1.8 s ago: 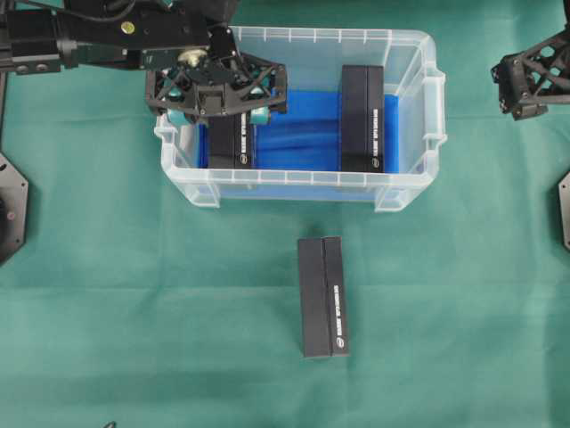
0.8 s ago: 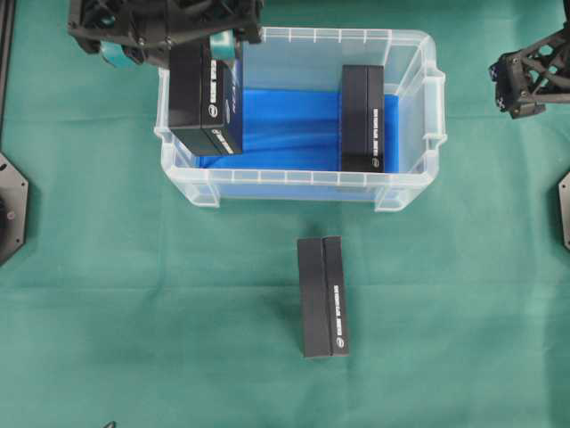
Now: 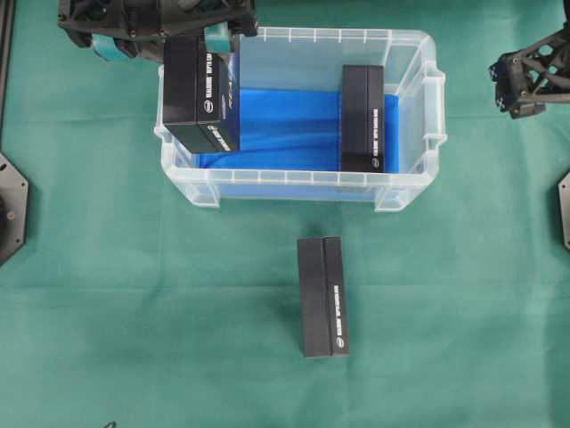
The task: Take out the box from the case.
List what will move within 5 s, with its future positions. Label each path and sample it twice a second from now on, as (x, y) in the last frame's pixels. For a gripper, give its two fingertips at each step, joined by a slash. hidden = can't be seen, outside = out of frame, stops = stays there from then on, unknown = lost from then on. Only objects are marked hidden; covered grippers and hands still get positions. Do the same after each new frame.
black box: (201, 81) (201, 81) (202, 124) (203, 167) (198, 239) (192, 302) (191, 307) (194, 308) (193, 309) (192, 313) (191, 314)
robot's left gripper: (169, 48)/(221, 45) (169, 48)/(221, 46) (169, 49)/(221, 46) (175, 127)/(227, 129) (155, 255)/(210, 253) (162, 299)/(215, 297) (167, 305)/(212, 304) (167, 305)/(208, 305) (157, 303)/(210, 303) (155, 303)/(213, 303) (154, 296)/(216, 293)
robot's right gripper: (499, 91)/(559, 86) (499, 91)/(559, 86) (499, 92)/(559, 86) (498, 94)/(558, 87) (498, 97)/(558, 89) (497, 101)/(557, 92) stops

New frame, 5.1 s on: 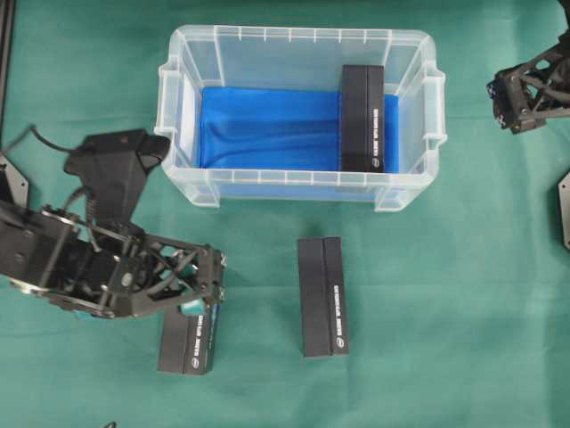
robot's left gripper: (145, 291)/(209, 287) (133, 281)/(200, 283) (73, 286)/(138, 293) (46, 267)/(111, 273) (33, 177)/(97, 179) (29, 119)/(93, 121) (30, 120)/(94, 122) (33, 119)/(97, 121) (34, 118)/(97, 121) (42, 116)/(104, 119) (43, 118)/(105, 121)
robot's right gripper: (496, 104)/(556, 94) (496, 105)/(556, 94) (496, 105)/(556, 94) (496, 105)/(556, 94) (496, 103)/(556, 96) (496, 102)/(556, 96) (492, 103)/(553, 98) (438, 102)/(497, 99) (369, 103)/(429, 99) (333, 105)/(393, 101) (341, 108)/(402, 104)

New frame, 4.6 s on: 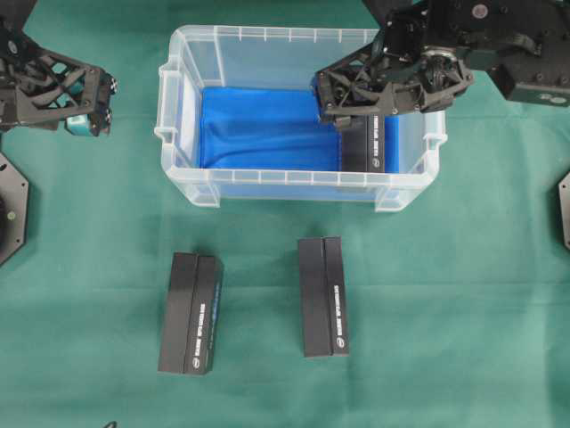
black box: (362, 120) (362, 120) (362, 120) (362, 120) (362, 120) (361, 120) (363, 121) (364, 121) (366, 120) (369, 116) (373, 113)
robot's right gripper: (340, 107)/(400, 103) (340, 108)/(401, 103) (336, 104)/(396, 101) (339, 107)/(399, 103) (337, 116)/(395, 114) (336, 121)/(391, 120) (336, 124)/(391, 123) (335, 124)/(389, 124) (335, 124)/(388, 124) (340, 124)/(384, 124) (348, 114)/(392, 115)

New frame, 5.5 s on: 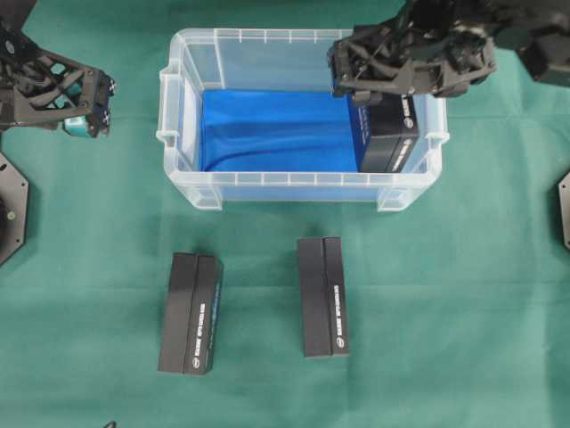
black box: (381, 102) (392, 92) (395, 88) (395, 88) (395, 87) (395, 89) (403, 135) (412, 207) (416, 270) (410, 271) (401, 293)
robot's right gripper: (359, 82)/(410, 84) (366, 65)/(423, 65) (368, 59)/(425, 59) (368, 59)/(425, 59) (369, 57)/(426, 57) (368, 58)/(425, 58) (375, 115)/(434, 111) (392, 195)/(453, 190) (399, 268)/(460, 261) (394, 262)/(453, 257) (385, 284)/(436, 284)

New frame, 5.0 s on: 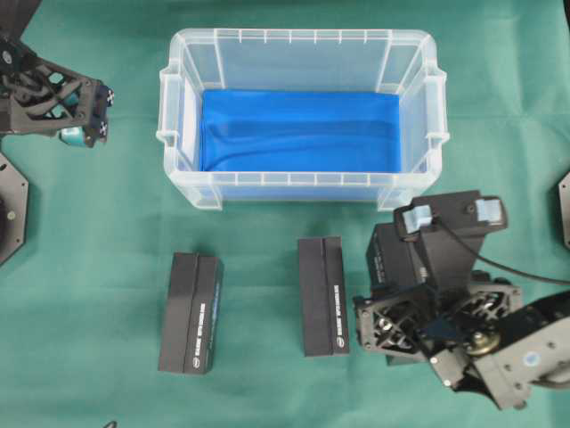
black box: (402, 293) (395, 298) stops
robot's right gripper: (386, 283)/(438, 283) (381, 288)/(428, 289) (375, 290)/(422, 290) (370, 291)/(429, 290) (367, 287)/(429, 287) (373, 275)/(438, 277) (377, 261)/(447, 261) (422, 276)/(493, 274) (506, 263)/outside (506, 233)/outside (506, 154)/outside

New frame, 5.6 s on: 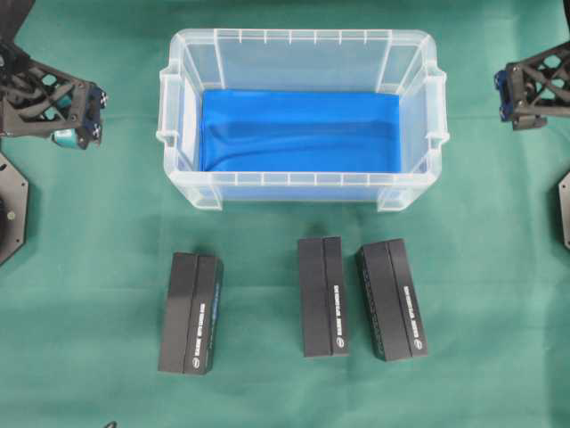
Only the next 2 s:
robot's right gripper: (512, 99)/outside (510, 98)/outside (492, 103)/(561, 103) (484, 107)/(552, 109) (484, 112)/(552, 114)

